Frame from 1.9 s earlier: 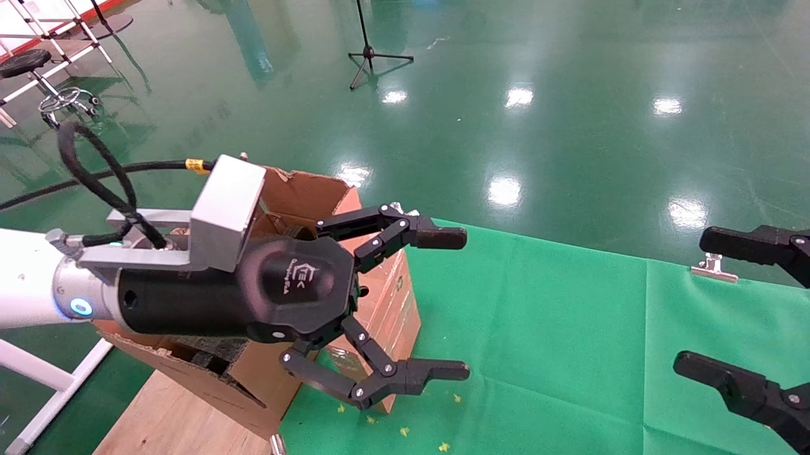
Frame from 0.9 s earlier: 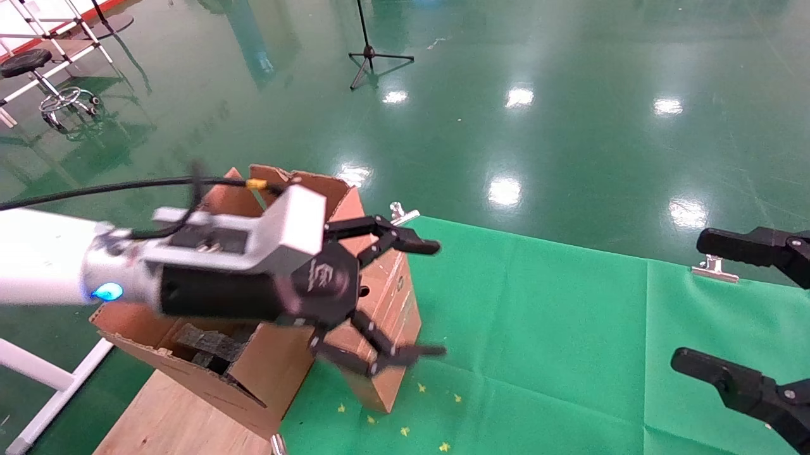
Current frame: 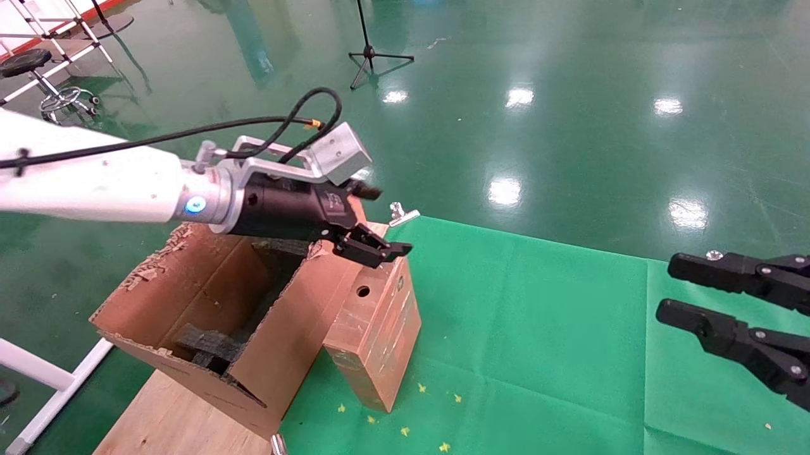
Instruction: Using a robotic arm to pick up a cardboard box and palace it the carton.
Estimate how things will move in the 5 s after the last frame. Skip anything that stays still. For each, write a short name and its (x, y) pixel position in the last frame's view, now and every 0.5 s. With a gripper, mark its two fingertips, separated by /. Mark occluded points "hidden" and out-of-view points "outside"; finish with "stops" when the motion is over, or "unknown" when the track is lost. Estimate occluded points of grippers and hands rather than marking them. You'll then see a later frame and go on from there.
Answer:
small taped cardboard box: (373, 326) (373, 326) (373, 326) (373, 326) (373, 326) (361, 316) (300, 263) (238, 210) (201, 196) (199, 240) (200, 276)
robot's left gripper: (400, 254)/(379, 210) (392, 251)/(356, 224) (411, 278)/(373, 252) (414, 297)/(375, 272) (414, 297)/(376, 273) (411, 294)/(384, 276) (399, 249)/(386, 237) (283, 133)/(272, 121) (217, 185)/(207, 175) (201, 207)/(190, 199) (203, 243)/(193, 237)
robot's right gripper: (798, 348)/(809, 299) (796, 329)/(799, 314) (796, 324)/(798, 318) (796, 324)/(798, 318) (796, 332)/(801, 311) (803, 360)/outside outside outside stops

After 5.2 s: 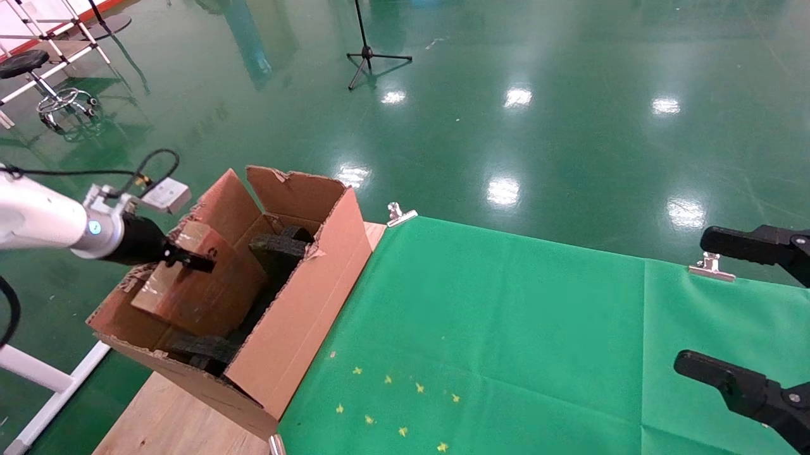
small taped cardboard box: (201, 284) (210, 301) (211, 302) (234, 304) (247, 321) (247, 321) (247, 321) (247, 321) hidden hidden hidden
robot's left gripper: (206, 259)/(196, 253) (219, 290)/(210, 285) (222, 298)/(212, 291) (224, 261)/(202, 248) (248, 227)/(224, 204) (270, 233)/(248, 203) (331, 240)/(314, 201) (390, 263)/(379, 209) (435, 306)/(430, 227) (462, 364)/(462, 252) (463, 367)/(464, 253)

